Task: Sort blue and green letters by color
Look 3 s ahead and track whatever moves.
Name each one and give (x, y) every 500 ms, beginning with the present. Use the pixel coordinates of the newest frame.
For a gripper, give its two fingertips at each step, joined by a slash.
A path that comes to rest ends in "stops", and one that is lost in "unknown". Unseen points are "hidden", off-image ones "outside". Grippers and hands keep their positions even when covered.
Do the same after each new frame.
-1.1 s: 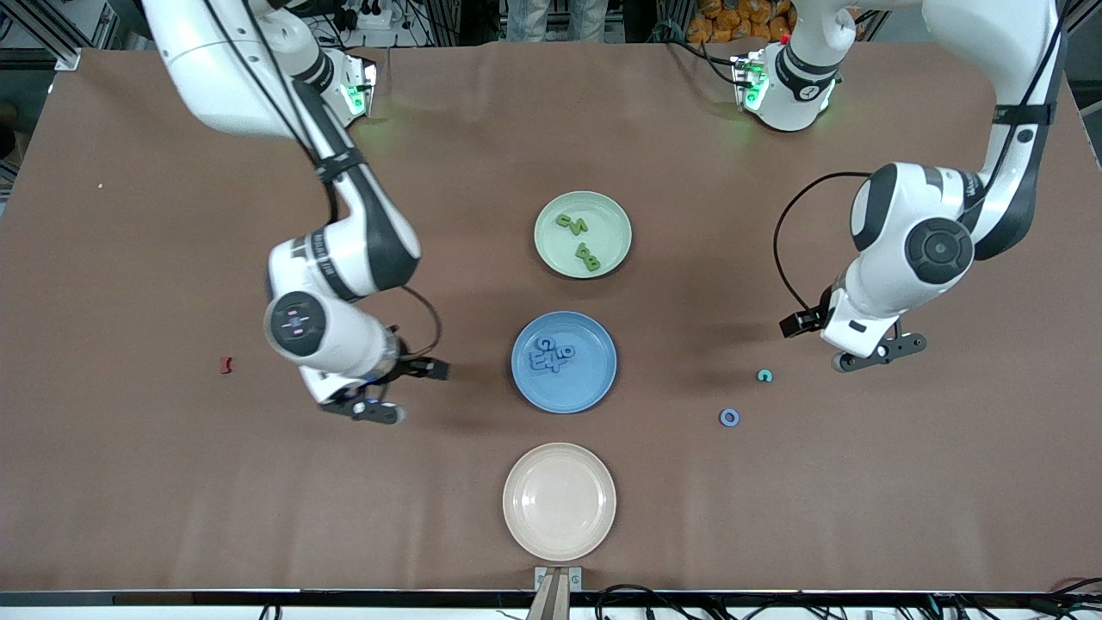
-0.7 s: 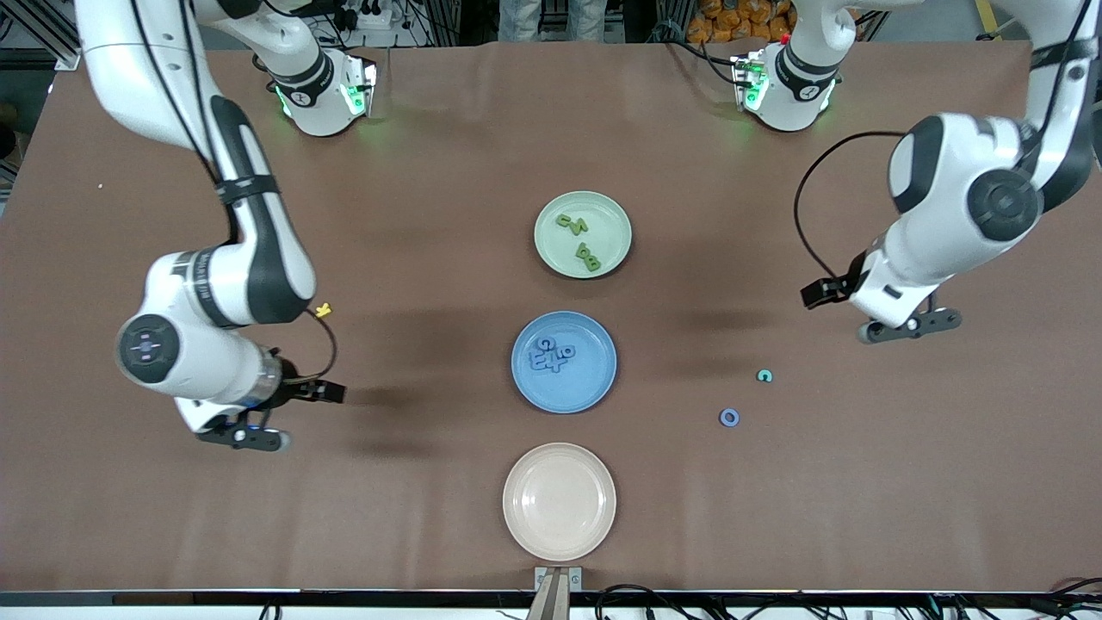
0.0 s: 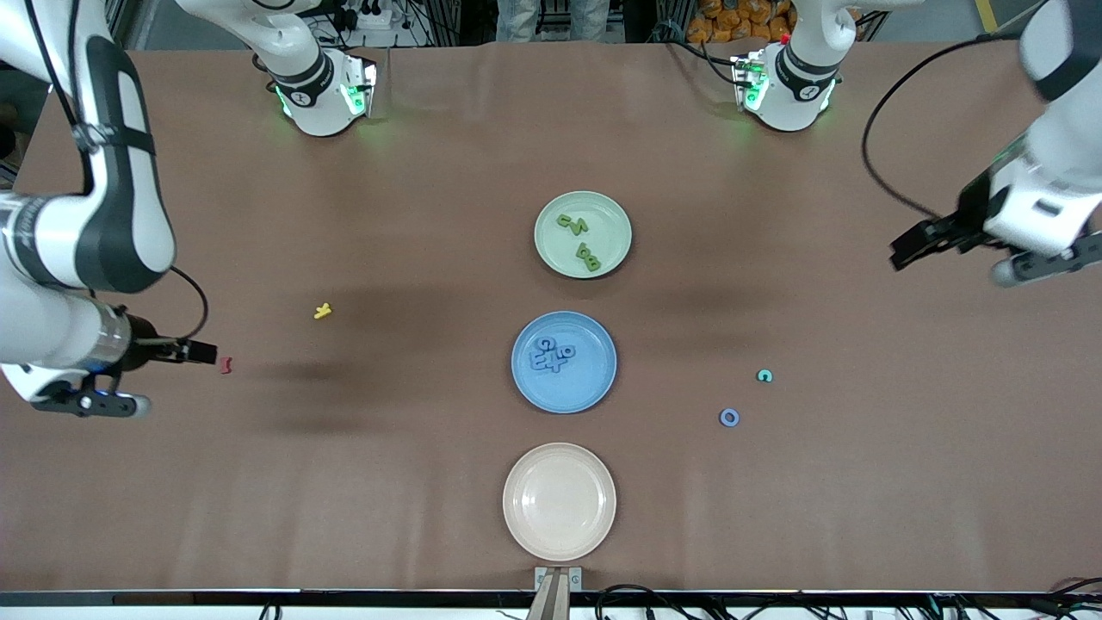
robot's left gripper: (898, 265)/(956, 249) (936, 204)/(1004, 191) (943, 179)/(1019, 174) (938, 199)/(1012, 199) (944, 197)/(1019, 200) stops
robot's right gripper: (157, 353)/(212, 358) (96, 277)/(159, 284) (37, 228)/(108, 236) outside/(70, 210) outside/(66, 211) outside/(75, 212) (13, 209)/(89, 215)

